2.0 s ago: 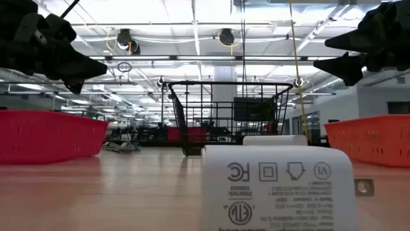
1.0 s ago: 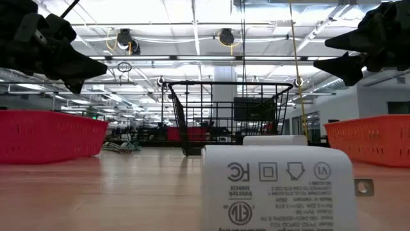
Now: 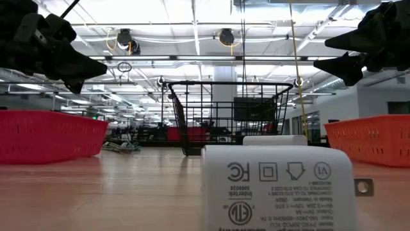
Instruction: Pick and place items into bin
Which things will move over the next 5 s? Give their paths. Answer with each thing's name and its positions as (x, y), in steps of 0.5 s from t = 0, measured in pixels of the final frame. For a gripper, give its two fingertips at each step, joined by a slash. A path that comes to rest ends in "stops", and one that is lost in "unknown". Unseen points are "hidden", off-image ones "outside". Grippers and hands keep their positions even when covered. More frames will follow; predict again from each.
robot's left gripper: (109, 70)/(108, 68) (109, 70)/(108, 68) (109, 70)/(107, 68) (109, 70)/(108, 68) (111, 54)/(110, 53) outside outside outside outside outside outside
robot's right gripper: (327, 56)/(317, 73) (329, 41)/(319, 73) outside/(323, 16) outside outside outside outside outside outside/(186, 35) outside/(72, 21) outside/(33, 142)

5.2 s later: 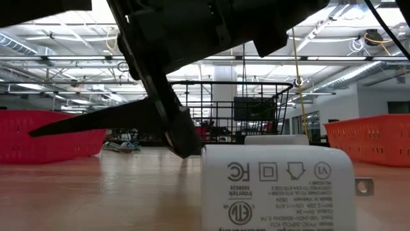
robot's right gripper: outside/(33, 138) outside/(3, 93) outside/(28, 123) outside/(34, 130) outside/(21, 125) outside outside outside outside outside outside

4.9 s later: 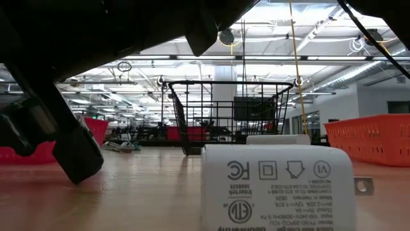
flat white box: hidden hidden hidden (115, 17) (183, 10) (282, 10) (339, 32) (354, 67) (369, 102) hidden hidden
robot's right gripper: outside outside outside outside outside outside (403, 7)/(408, 9) outside outside (409, 82)/outside outside/(342, 17)

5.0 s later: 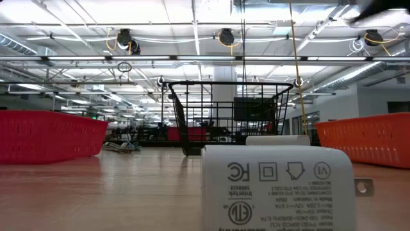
white wall charger: (276, 158) (276, 158) (276, 158) (276, 158) (271, 151) (245, 111) (219, 58) (213, 34) (217, 67) (213, 103) (211, 134)
robot's right gripper: outside/(342, 17) outside/(262, 9) (282, 76)/(297, 106) (265, 114)/(282, 136) (274, 154)/(288, 166) (250, 136)/(258, 146) (216, 35)/(223, 50) (216, 29)/(221, 35) (220, 62)/(225, 65) (212, 103)/(217, 106) (212, 125)/(218, 129)

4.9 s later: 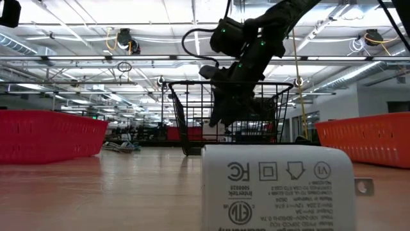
white wall charger: (213, 132) (201, 143) (196, 147) (196, 147) (196, 147) (196, 147) (196, 147) (196, 147) (196, 147) hidden hidden
white wall charger: (279, 200) (279, 200) (279, 200) (279, 200) (279, 200) (279, 200) (279, 200) (279, 200) (279, 200) (247, 176) (237, 176)
robot's right gripper: (212, 126)/(218, 129) (186, 102)/(196, 112) (158, 5)/(160, 24) outside outside outside outside/(286, 94) (276, 47)/(245, 92) (286, 58)/(235, 103) outside/(254, 205) (263, 222)/(224, 193)

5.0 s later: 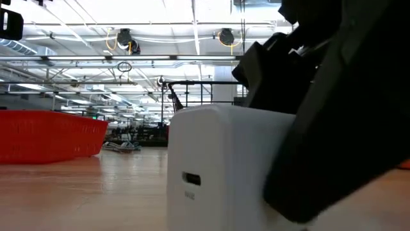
white wall charger: (237, 176) (176, 125) (180, 33) (213, 47) (214, 107) (214, 138) (212, 145) stops
robot's left gripper: outside outside outside outside outside outside outside (131, 2)/outside (140, 30)/(146, 22) (114, 77)/(123, 72) (130, 108)/(143, 107)
robot's right gripper: (263, 222)/(224, 193) (196, 171)/(193, 167) (192, 20)/(197, 28) (207, 50)/(213, 53) (216, 118)/(222, 119) (216, 118)/(226, 120) (204, 42)/(213, 53) outside outside outside outside

